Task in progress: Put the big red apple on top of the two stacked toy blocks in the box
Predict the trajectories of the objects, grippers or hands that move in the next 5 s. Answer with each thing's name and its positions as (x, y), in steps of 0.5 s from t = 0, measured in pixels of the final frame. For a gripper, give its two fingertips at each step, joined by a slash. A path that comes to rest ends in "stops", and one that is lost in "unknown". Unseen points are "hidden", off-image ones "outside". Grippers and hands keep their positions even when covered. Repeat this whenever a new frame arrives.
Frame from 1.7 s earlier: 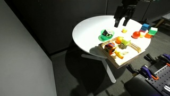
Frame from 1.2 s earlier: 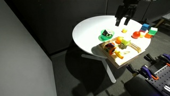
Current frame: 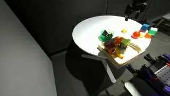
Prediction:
gripper: (135, 19)/(126, 21) (142, 19)/(132, 20) (147, 21)/(136, 22) (148, 22)/(137, 23) (148, 23)/(137, 23) (153, 21)/(141, 21) (152, 19)/(141, 19) (149, 21)/(139, 21) (147, 24)/(137, 24) (146, 25)/(137, 25) (146, 26)/(136, 26)

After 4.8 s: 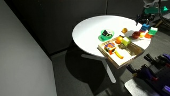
big red apple: (136, 35) (136, 35) (136, 35) (136, 35) (136, 35) (136, 35) (137, 34) (138, 31) (139, 29) (138, 27) (135, 28)
gripper: (146, 25)/(137, 25) (145, 27)/(136, 27) (143, 29)/(134, 30) (143, 31)/(134, 32) (142, 33)/(133, 33) (141, 34)/(134, 34) (141, 32)/(134, 33) (143, 29)/(136, 31) (143, 27)/(136, 29) (142, 24)/(135, 27) (138, 26)/(132, 28)

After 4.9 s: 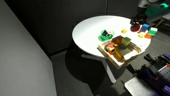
big red apple: (135, 27) (133, 30) (132, 32) (130, 34) stops
gripper: (139, 25)/(132, 28) (136, 28)/(130, 31) (134, 29)/(129, 33) (134, 31)/(128, 35) (133, 32)/(128, 36) (134, 32)/(128, 36) (134, 31)/(127, 35) (135, 28)/(127, 32) (138, 27)/(130, 30) (146, 26)/(137, 30) (155, 21)/(144, 26)

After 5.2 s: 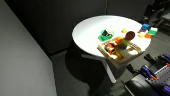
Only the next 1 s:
gripper: (158, 19)/(146, 23) (162, 11)/(150, 15) (164, 10)/(152, 13)

